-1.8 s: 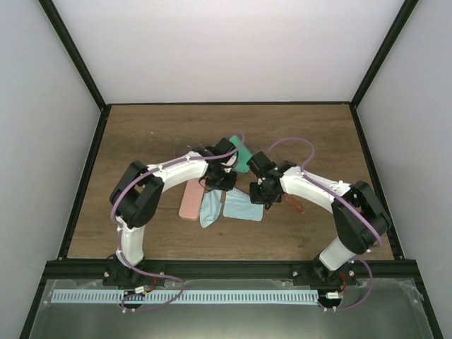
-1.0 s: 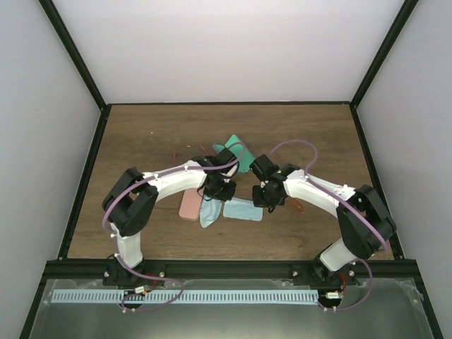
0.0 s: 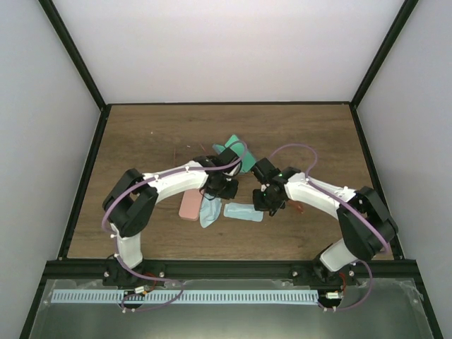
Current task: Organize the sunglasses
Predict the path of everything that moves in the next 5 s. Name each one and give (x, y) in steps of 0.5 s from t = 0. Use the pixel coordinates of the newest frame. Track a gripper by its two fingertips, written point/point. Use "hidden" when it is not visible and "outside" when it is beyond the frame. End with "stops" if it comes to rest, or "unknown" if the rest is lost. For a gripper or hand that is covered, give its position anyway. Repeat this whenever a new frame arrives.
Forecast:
robot's left gripper: (229, 195)/(231, 196) (229, 198)/(236, 200) stops

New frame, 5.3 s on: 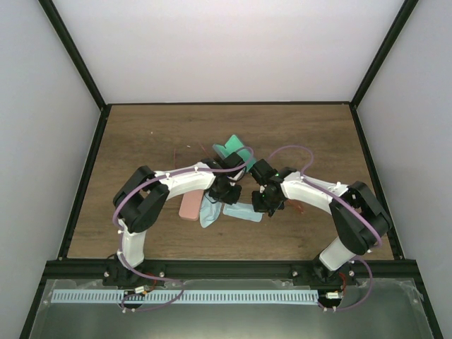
robot's left gripper: (231, 201)/(233, 202) (232, 202)/(233, 202) (226, 200)/(231, 201) (229, 196)/(234, 197) (229, 200)/(234, 202) (230, 202)/(232, 202) (231, 200)/(231, 200) (233, 195)/(234, 195) (231, 194)/(232, 194) (229, 191)/(241, 194) (235, 194)/(235, 194)

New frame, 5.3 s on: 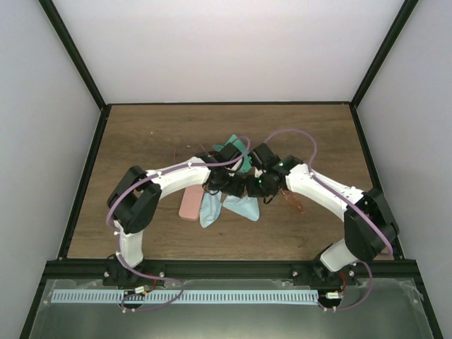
light blue cleaning cloth: (242, 206) (246, 191) (251, 185) (254, 179) stops
robot's left gripper: (224, 188)/(243, 192) (220, 172)/(239, 174) (224, 173)/(239, 176) (236, 186)/(245, 188) (228, 194)/(241, 195) (233, 194)/(245, 193) stops
robot's right gripper: (251, 193)/(251, 193) (252, 176)/(252, 176) (261, 163)/(261, 163) (255, 157)/(270, 159) (261, 176)/(271, 177) (262, 181)/(273, 182) (265, 183)/(270, 184) (262, 188)/(273, 189) (268, 183)/(270, 183) (268, 186)/(268, 186) (265, 191)/(265, 191)

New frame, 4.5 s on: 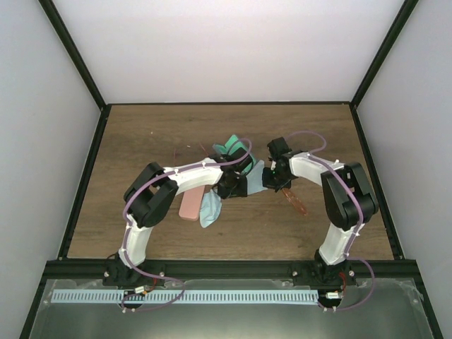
light blue cleaning cloth: (254, 179) (254, 181) (254, 182) (254, 182) (255, 183) (252, 171) (249, 160) (251, 174) (253, 188) (254, 195) (255, 196)
robot's left gripper: (233, 196)/(245, 195) (235, 196)/(243, 195) (236, 194)/(240, 193) (238, 193)/(238, 193) (235, 194)/(235, 194) (246, 167)/(247, 167) (243, 149)/(243, 149) (231, 180)/(231, 180) (232, 197)/(232, 197) (228, 205)/(229, 205) (235, 199)/(246, 199)
robot's right gripper: (268, 186)/(268, 186) (265, 191)/(265, 191) (265, 192)/(265, 192) (265, 192)/(265, 192) (267, 193)/(267, 193) (262, 167)/(262, 167) (258, 150)/(258, 150) (266, 182)/(266, 182) (268, 195)/(268, 195) (271, 204)/(271, 204) (268, 194)/(268, 194)

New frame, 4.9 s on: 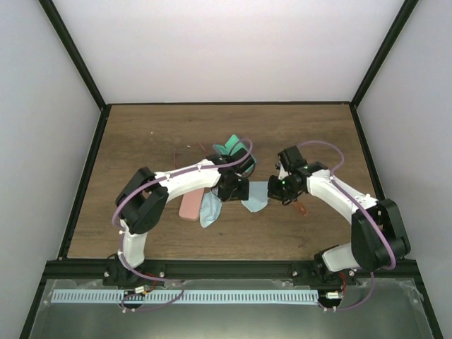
light blue cleaning cloth: (255, 196) (255, 196) (256, 195) (257, 193) (259, 194) (258, 195) (256, 196) (254, 197) (249, 199) stops
robot's left gripper: (235, 199)/(247, 198) (234, 197)/(245, 197) (232, 187)/(244, 186) (236, 187)/(248, 187) (241, 195)/(254, 196) (245, 191)/(256, 192) (241, 192)/(253, 194) (235, 196)/(246, 199) (229, 202)/(240, 206) stops
robot's right gripper: (269, 196)/(269, 196) (269, 197)/(269, 197) (261, 181)/(261, 181) (269, 195)/(269, 195) (275, 192)/(275, 192) (276, 190)/(276, 190) (275, 189)/(276, 189) (276, 205)/(277, 205) (268, 195)/(275, 197) (255, 185)/(255, 185) (261, 199)/(261, 199)

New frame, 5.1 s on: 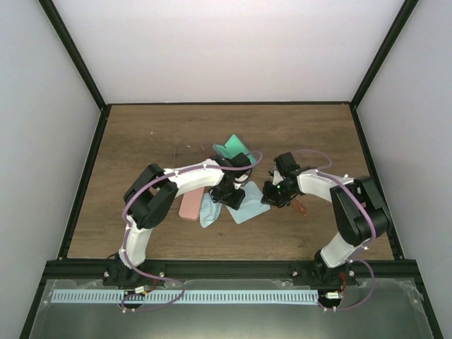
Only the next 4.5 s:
robot's left gripper: (226, 203)/(237, 209) (227, 204)/(239, 209) (229, 183)/(244, 187) (219, 175)/(241, 177) (217, 174)/(239, 176) (219, 176)/(229, 177) (222, 183)/(232, 183) (227, 186)/(231, 186) stops
robot's right gripper: (262, 201)/(262, 201) (267, 212)/(268, 212) (268, 212)/(269, 212) (262, 200)/(267, 202) (265, 209)/(271, 211) (265, 196)/(271, 198) (268, 185)/(272, 185) (264, 183)/(268, 184) (261, 184)/(266, 185) (261, 187)/(267, 188)

